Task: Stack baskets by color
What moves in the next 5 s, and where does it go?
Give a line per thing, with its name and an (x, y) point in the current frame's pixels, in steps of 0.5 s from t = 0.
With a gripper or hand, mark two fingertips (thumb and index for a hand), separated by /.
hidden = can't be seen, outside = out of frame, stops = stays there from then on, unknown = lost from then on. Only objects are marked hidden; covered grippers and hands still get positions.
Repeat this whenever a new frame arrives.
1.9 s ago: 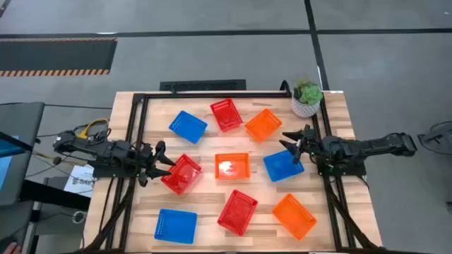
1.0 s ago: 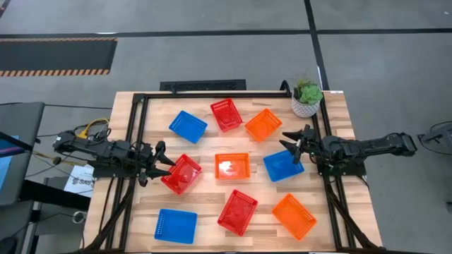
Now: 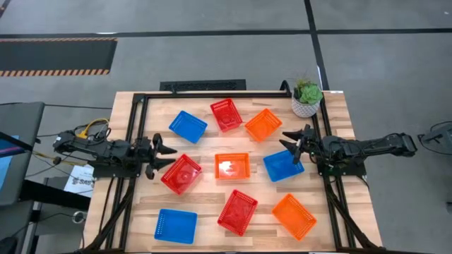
robot's left gripper: (177, 152)/(176, 160) (175, 141)/(175, 147) (171, 134)/(171, 139) (158, 117)/(160, 121) (161, 141)/(166, 145) stops
robot's right gripper: (279, 140)/(282, 132) (279, 138)/(283, 131) (281, 136)/(283, 130) (286, 118)/(292, 112) (251, 122)/(258, 115) (231, 130)/(237, 122) (209, 150)/(213, 141) (196, 158)/(200, 149) (193, 159)/(197, 150) (193, 163)/(197, 155) (193, 163)/(197, 155)

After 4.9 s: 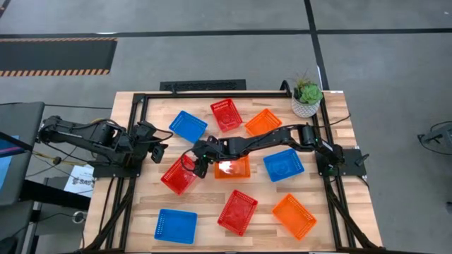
red plastic basket: (182, 174) (182, 174) (188, 172) (186, 173) (206, 145) (227, 116) (232, 107) (228, 109) (228, 113) stops
robot's right gripper: (193, 163)/(197, 155) (193, 164)/(198, 156) (194, 167)/(198, 159) (196, 164)/(198, 159) (193, 152)/(193, 152) (229, 97)/(229, 97) (234, 99)/(234, 99) (224, 93)/(224, 93) (226, 99)/(226, 99) (226, 99)/(226, 98) (226, 97)/(224, 89)

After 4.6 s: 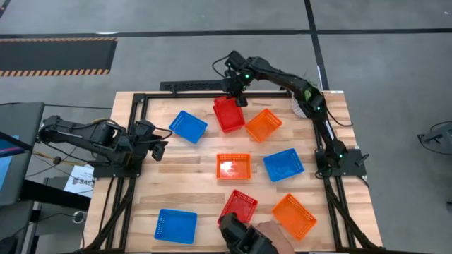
orange plastic basket: (234, 166) (234, 166) (234, 166) (234, 166) (234, 165) (234, 165) (233, 162) (245, 144) (265, 122) stops
hand on the right: (251, 236)/(246, 225) outside outside outside outside outside outside outside outside (310, 251)/(314, 241) (302, 248)/(307, 238)
robot's right gripper: (226, 99)/(226, 97) (226, 96)/(224, 87) (249, 100)/(252, 92) (260, 136)/(263, 126) (233, 161)/(234, 151) (232, 158)/(234, 148) (232, 155)/(232, 154) (243, 126)/(243, 126) (264, 109)/(264, 109) (261, 110)/(261, 110) (260, 118)/(260, 118)

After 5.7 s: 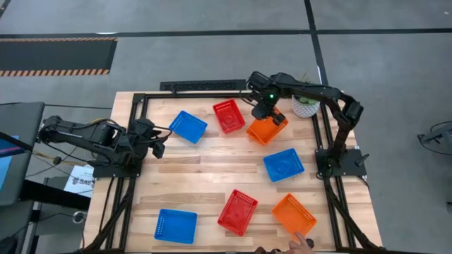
blue plastic basket: (283, 165) (283, 165) (283, 165) (283, 165) (283, 165) (283, 165) (283, 165) (283, 165) (283, 166) (283, 167) (274, 161)
hand on the right: (290, 243)/(297, 234) (287, 248)/(293, 237) (287, 251)/(292, 242) (291, 253)/(294, 247) outside outside outside outside outside outside outside
robot's right gripper: (259, 120)/(258, 118) (260, 123)/(255, 118) (253, 118)/(251, 115) (253, 122)/(253, 122) (253, 119)/(253, 119) (262, 121)/(262, 121) (284, 155)/(286, 153) (297, 159)/(306, 153) (292, 161)/(300, 157) (296, 160)/(296, 160) (290, 156)/(290, 156)

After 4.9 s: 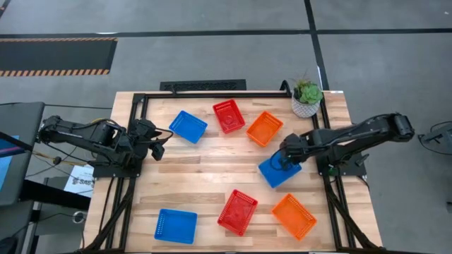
blue plastic basket: (280, 168) (253, 133) (217, 107) (203, 109) (194, 116) (198, 108) (203, 99) (195, 113) (192, 120) (193, 120) (200, 121)
blue plastic basket: (188, 127) (188, 127) (188, 127) (188, 127) (188, 127) (188, 127) (188, 127) (188, 127) (190, 125) (191, 125) (198, 124)
hand on the right: outside outside outside outside outside outside (232, 252)/(241, 246) (216, 251)/(222, 244) (210, 250)/(215, 242) stops
robot's right gripper: (291, 159)/(292, 158) (272, 129)/(272, 129) (230, 106)/(230, 106) (215, 113)/(215, 113) (209, 113)/(209, 113) (209, 84)/(209, 84) (204, 85)/(204, 85) (191, 104)/(191, 104) (191, 108)/(191, 108) (192, 109)/(192, 109) (194, 111)/(193, 111)

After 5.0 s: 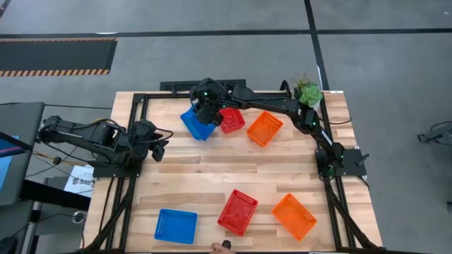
hand on the right: (210, 253)/(213, 244) (213, 253)/(217, 244) outside outside outside outside (226, 253)/(229, 247) stops
robot's right gripper: (194, 111)/(193, 111) (195, 109)/(195, 108) (195, 108)/(195, 108) (196, 105)/(196, 105) (198, 107)/(198, 107) (200, 107)/(200, 107) (200, 106)/(200, 106) (200, 106)/(200, 106) (202, 110)/(200, 108) (202, 110)/(201, 108) (202, 110)/(198, 103)

